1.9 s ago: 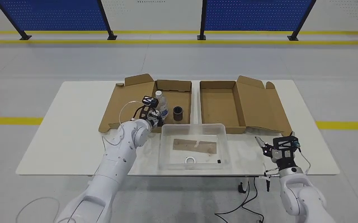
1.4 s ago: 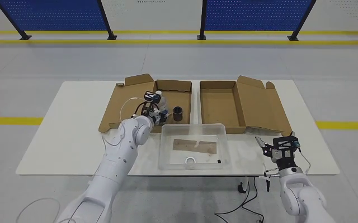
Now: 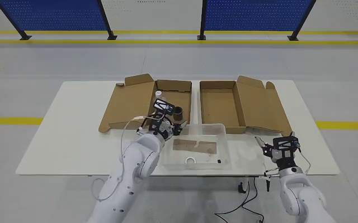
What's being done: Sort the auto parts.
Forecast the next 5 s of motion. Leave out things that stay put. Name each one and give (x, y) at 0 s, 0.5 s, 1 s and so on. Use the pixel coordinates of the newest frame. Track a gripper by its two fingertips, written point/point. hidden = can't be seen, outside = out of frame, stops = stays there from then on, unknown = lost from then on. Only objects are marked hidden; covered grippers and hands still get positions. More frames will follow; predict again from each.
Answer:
robot's left gripper: (170, 109)/(196, 125) (146, 113)/(177, 127) (115, 118)/(150, 128) (110, 119)/(145, 129) stops
robot's right gripper: (260, 118)/(298, 114) (260, 118)/(298, 114) (257, 115)/(295, 110) (225, 120)/(260, 101) (209, 121)/(238, 95) (201, 122)/(228, 102) (197, 123)/(223, 104) (197, 123)/(223, 104) (197, 121)/(223, 101) (201, 128)/(222, 110) (196, 133)/(206, 122)

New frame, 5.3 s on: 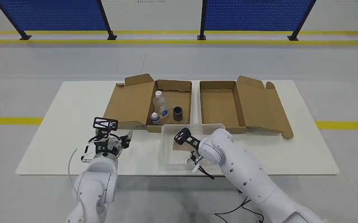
white ring: (190, 161) (190, 162) (191, 160) (186, 145) (186, 133) (186, 131) (200, 125) (219, 110) (229, 107) (230, 113) (231, 118)
robot's right gripper: (193, 136)/(203, 127) (193, 140)/(201, 132) (198, 137)/(198, 137) (192, 121)/(192, 120) (191, 110)/(191, 110) (191, 108)/(192, 108) (207, 102)/(207, 102) (228, 87)/(229, 87) (240, 83)/(241, 83) (241, 94)/(242, 94) (235, 95)/(244, 95)

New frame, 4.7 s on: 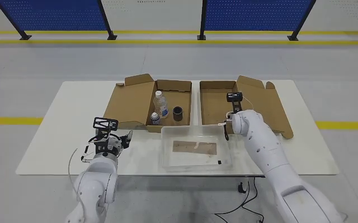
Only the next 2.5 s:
robot's right gripper: (239, 95)/(242, 95) (233, 89)/(244, 90) (224, 72)/(252, 75) (235, 88)/(262, 91) (250, 103)/(279, 107) (250, 103)/(279, 107)

